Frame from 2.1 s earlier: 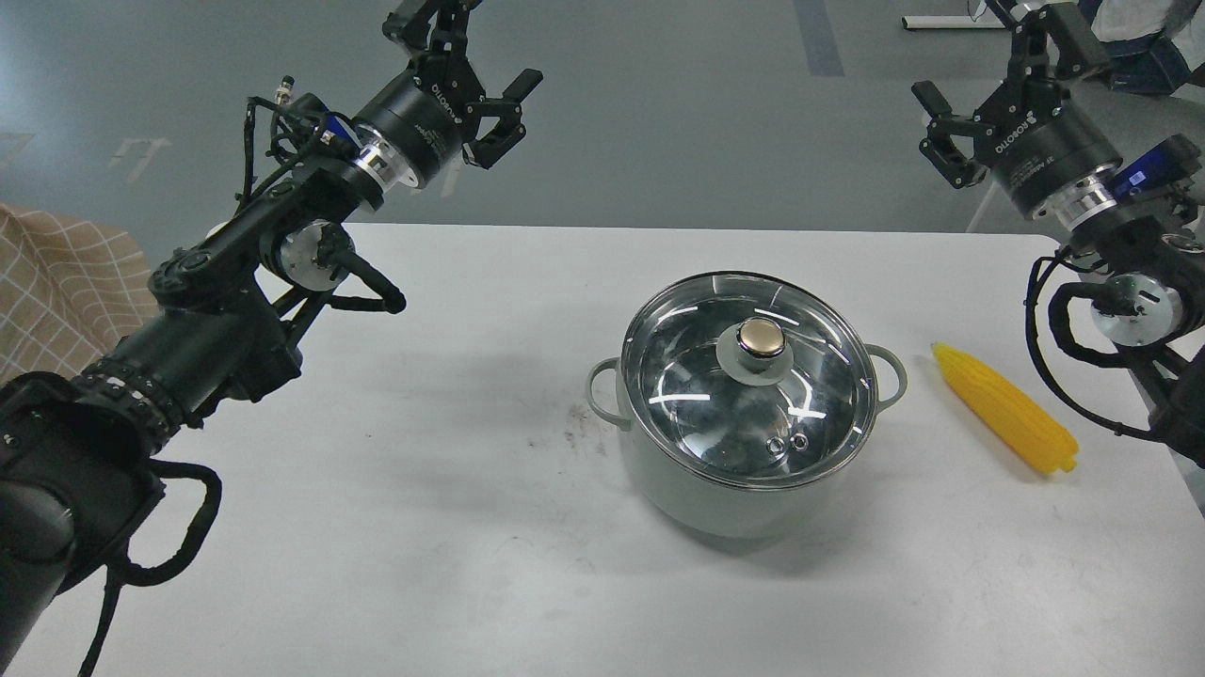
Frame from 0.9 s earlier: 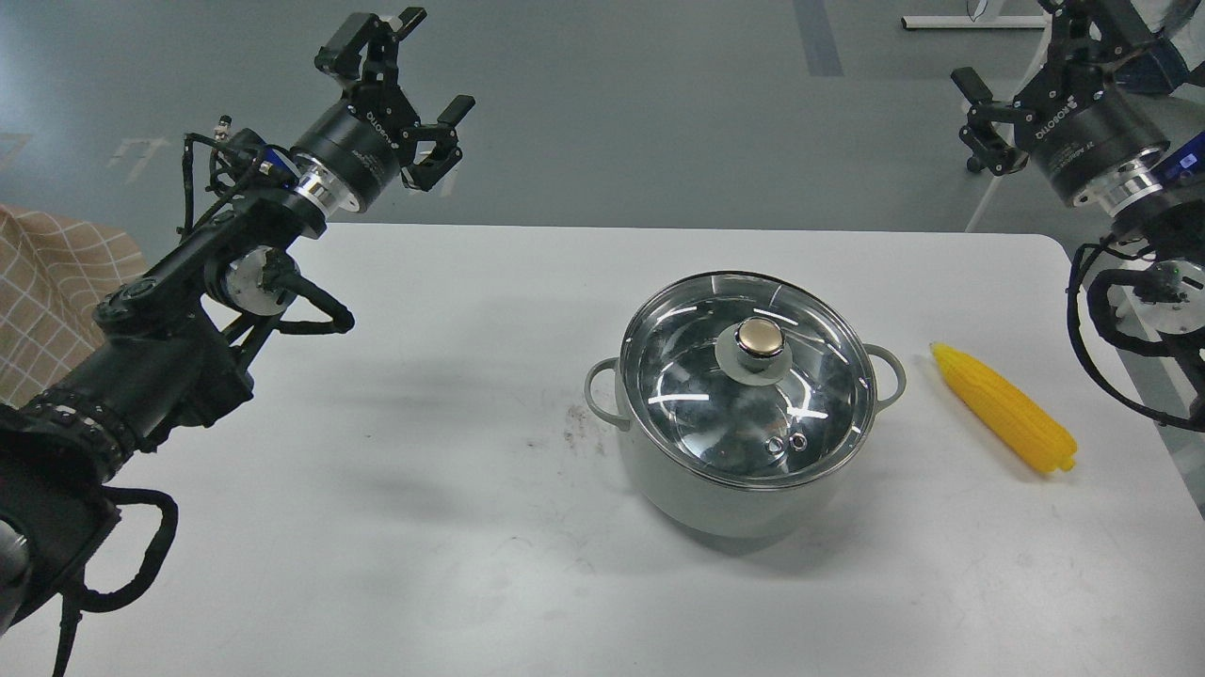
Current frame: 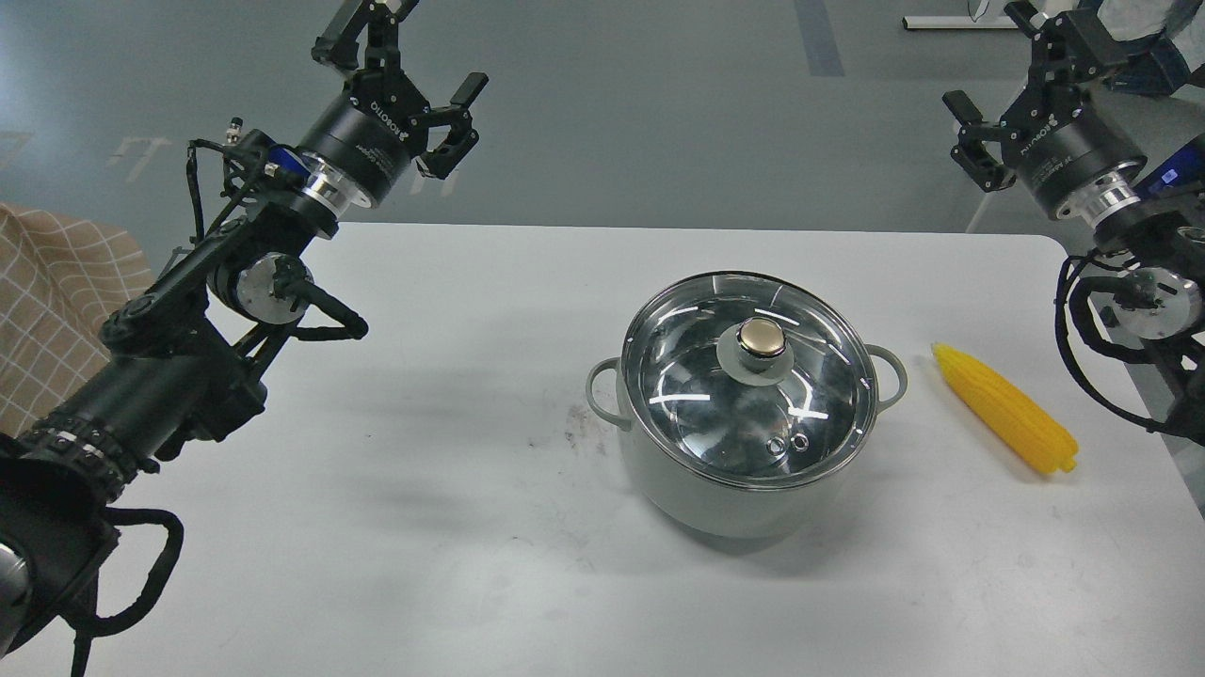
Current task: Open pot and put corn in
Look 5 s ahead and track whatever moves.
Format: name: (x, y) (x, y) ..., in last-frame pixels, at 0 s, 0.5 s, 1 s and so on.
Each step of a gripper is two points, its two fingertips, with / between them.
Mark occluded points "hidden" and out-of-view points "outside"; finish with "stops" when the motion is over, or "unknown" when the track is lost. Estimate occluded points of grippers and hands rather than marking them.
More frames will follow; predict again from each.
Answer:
glass pot lid with gold knob: (749, 380) (749, 380) (749, 380) (749, 380) (749, 380) (750, 380) (757, 378) (708, 294) (478, 255) (408, 318) (364, 378)
robot's left gripper: outside/(475, 72) outside/(570, 49) (780, 240)/(730, 162) (800, 350)/(763, 271) (784, 374)/(750, 303) (775, 374)/(750, 324) (774, 348)/(771, 341) (747, 255)/(743, 246) (470, 231)/(465, 222) (387, 320)/(381, 313) (362, 351)/(354, 345)
robot's right gripper: (1007, 15)/(948, 97) (1020, 31)/(963, 112) (1040, 37)/(982, 118) (1048, 43)/(990, 124) (1045, 45)/(987, 126) (1046, 45)/(988, 125) (1041, 49)/(984, 129) (1043, 50)/(985, 129) (1039, 55)/(981, 134) (1038, 64)/(981, 142) (1036, 68)/(980, 145)

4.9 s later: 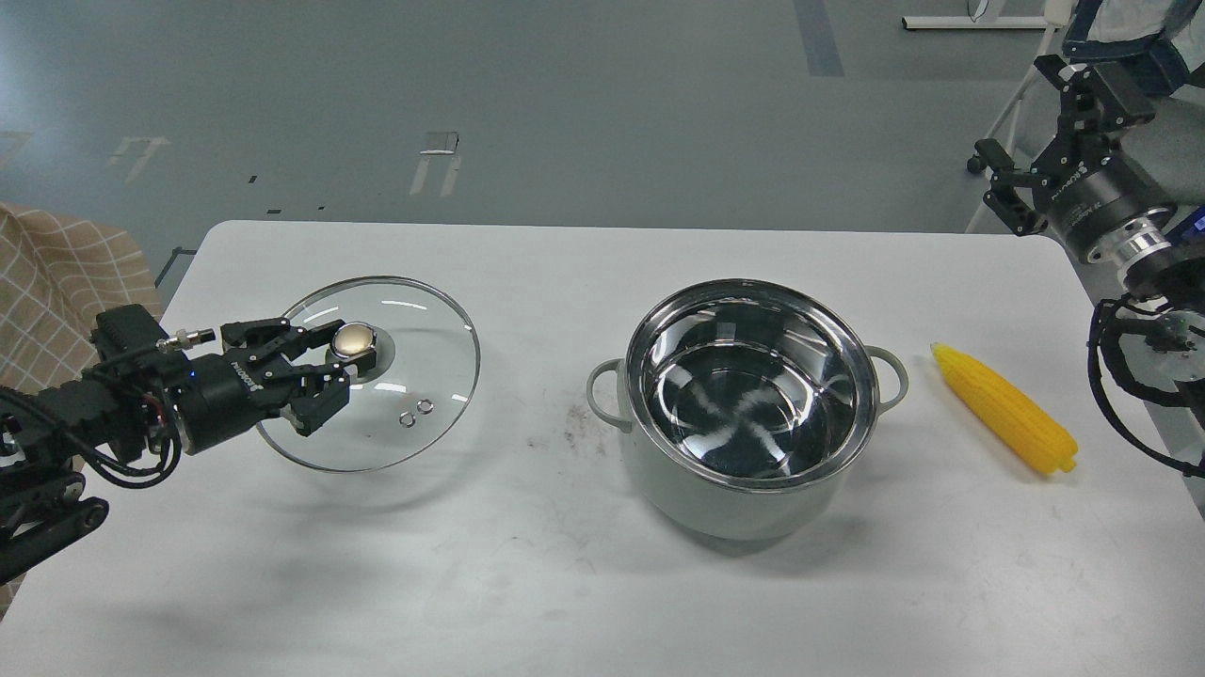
glass pot lid with gold knob: (367, 374) (348, 400) (352, 410) stops
robot's left gripper: (365, 345)/(358, 339) (349, 376)/(340, 368) (353, 387)/(341, 377) (357, 398)/(331, 378) (365, 410)/(318, 372) (365, 404)/(330, 376) (355, 394)/(342, 383) (362, 400)/(317, 364) (352, 148)/(309, 148) outside outside
robot's right gripper: (1037, 67)/(980, 145) (1034, 75)/(978, 152) (1034, 75)/(978, 151) (1034, 77)/(978, 153) (1034, 78)/(978, 154) (1033, 80)/(977, 156) (1031, 86)/(976, 162) (1031, 86)/(976, 161) (1063, 33)/(1002, 115) (1067, 104)/(1091, 155) (1073, 340)/(1147, 321)

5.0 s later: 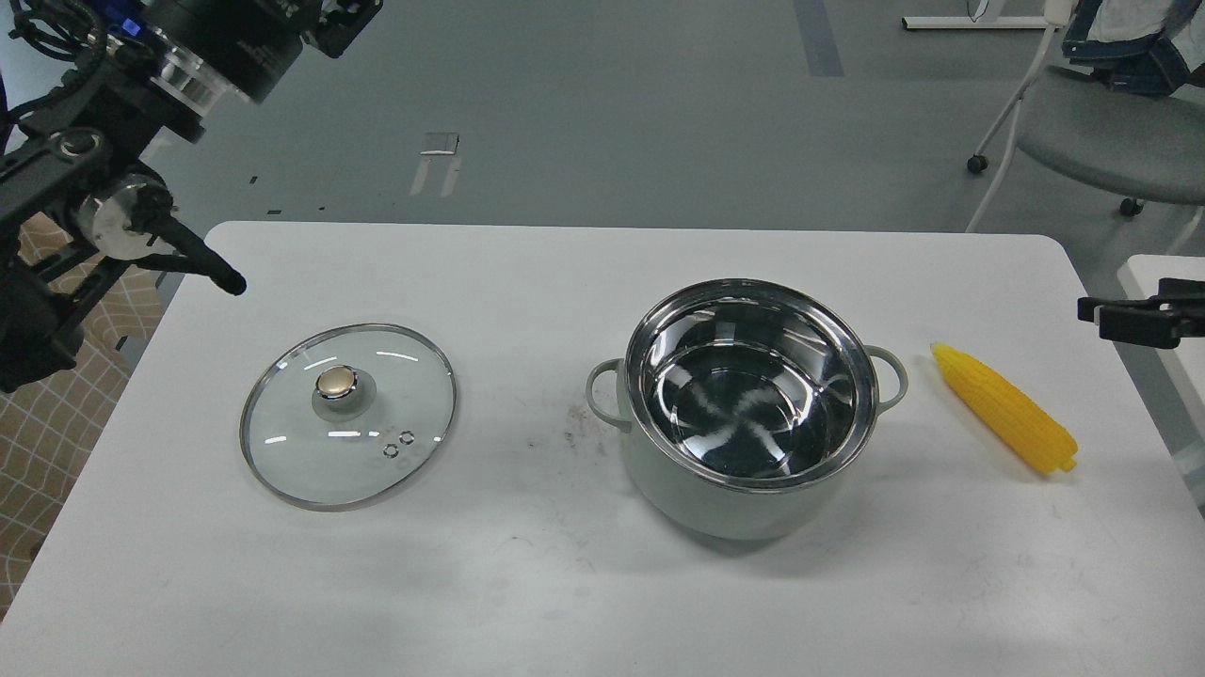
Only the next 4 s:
yellow corn cob: (1007, 410) (1007, 410) (1011, 407) (1005, 305) (872, 237) (785, 329) (755, 397) (747, 409) (747, 408)
robot's right gripper: (1078, 328)/(1153, 310) (998, 398)/(1063, 373) (993, 413)/(1013, 403) (996, 331)/(1002, 328) (868, 219)/(874, 214) (782, 357)/(790, 344) (767, 393)/(795, 345) (746, 297)/(792, 256) outside/(909, 34)

